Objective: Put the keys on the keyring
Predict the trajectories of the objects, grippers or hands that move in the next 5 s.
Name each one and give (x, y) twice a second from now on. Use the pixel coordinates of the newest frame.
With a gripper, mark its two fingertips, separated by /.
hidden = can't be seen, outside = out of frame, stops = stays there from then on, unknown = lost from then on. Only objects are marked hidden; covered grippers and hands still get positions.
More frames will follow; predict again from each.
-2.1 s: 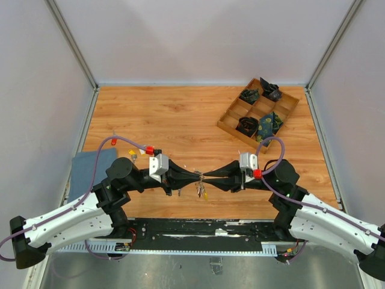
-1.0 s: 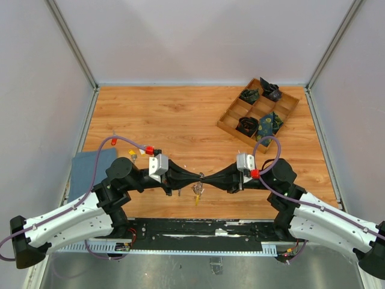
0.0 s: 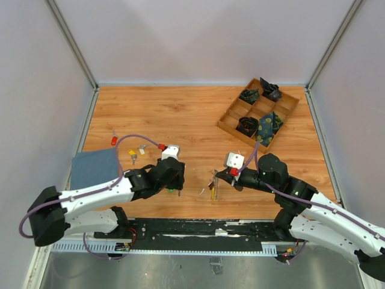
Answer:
key with green tag: (176, 191) (176, 191) (176, 191) (175, 191) (174, 190) (174, 190) (174, 190) (174, 191) (174, 191) (180, 182) (192, 173)
robot's left gripper: (172, 177)/(184, 179) (176, 176)/(184, 177) (177, 181)/(182, 181) (179, 181)/(179, 181) (182, 173)/(182, 173) (175, 177)/(184, 179) (173, 183)/(179, 185) (172, 182)/(176, 183) (174, 182)/(175, 182) (180, 174)/(180, 174) (193, 164)/(193, 164)

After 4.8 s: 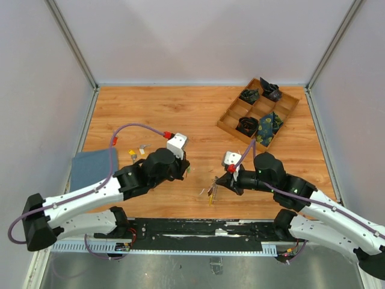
keyring bunch with yellow tag: (213, 190) (205, 189) (202, 195) (202, 194) (203, 194) (203, 192) (203, 190) (203, 188) (201, 185) (202, 181) (202, 176)
key with green tag: (187, 172) (198, 175) (200, 183) (199, 185) (200, 185) (200, 184) (200, 183) (200, 182) (200, 179) (201, 173) (203, 166)
robot's left gripper: (189, 163)/(189, 163) (198, 169)/(198, 169) (199, 179)/(199, 179) (199, 181)/(199, 181) (199, 181)/(199, 181) (199, 181)/(199, 181) (199, 180)/(199, 180) (199, 178)/(199, 178) (199, 176)/(199, 176) (200, 172)/(200, 175) (197, 166)/(199, 174)
robot's right gripper: (216, 182)/(216, 181) (207, 181)/(208, 181) (204, 187)/(204, 187) (205, 184)/(205, 184) (205, 185)/(205, 185) (204, 183)/(204, 183) (205, 180)/(205, 179) (205, 177)/(205, 176) (205, 173)/(205, 172) (205, 167)/(205, 167) (206, 164)/(206, 164)

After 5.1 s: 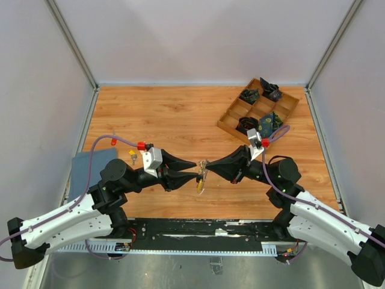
keyring bunch with yellow tag: (202, 176) (203, 179) (205, 181) (206, 182) stops
robot's left gripper: (196, 165)/(198, 173) (203, 161)/(205, 172) (207, 165)/(208, 170) (209, 168)/(209, 168) (210, 169)/(210, 169) (209, 178)/(209, 178) (209, 181)/(209, 181) (210, 181)/(210, 181) (209, 181)/(209, 181) (207, 164)/(209, 176) (207, 164)/(208, 175)
robot's right gripper: (207, 164)/(207, 164) (209, 168)/(209, 168) (211, 169)/(211, 169) (211, 169)/(211, 169) (216, 173)/(217, 167) (215, 184)/(215, 179) (213, 182)/(213, 178) (211, 181)/(211, 179) (209, 182)/(209, 181) (210, 177)/(210, 176) (214, 172)/(214, 172)

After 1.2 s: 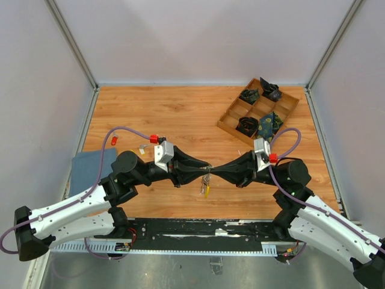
robot's left gripper: (208, 165)/(209, 170) (209, 169)/(209, 169) (210, 173)/(210, 173) (209, 180)/(209, 180) (210, 181)/(210, 181) (210, 181)/(210, 181) (209, 178)/(210, 182) (206, 161)/(207, 173) (207, 165)/(208, 176) (207, 167)/(207, 175) (210, 169)/(209, 176)
robot's right gripper: (211, 169)/(211, 169) (211, 170)/(211, 169) (215, 178)/(215, 172) (215, 183)/(214, 179) (212, 181)/(212, 178) (210, 181)/(210, 179) (210, 180)/(210, 180) (212, 172)/(212, 172) (214, 173)/(214, 173) (214, 176)/(214, 176) (214, 179)/(214, 178)

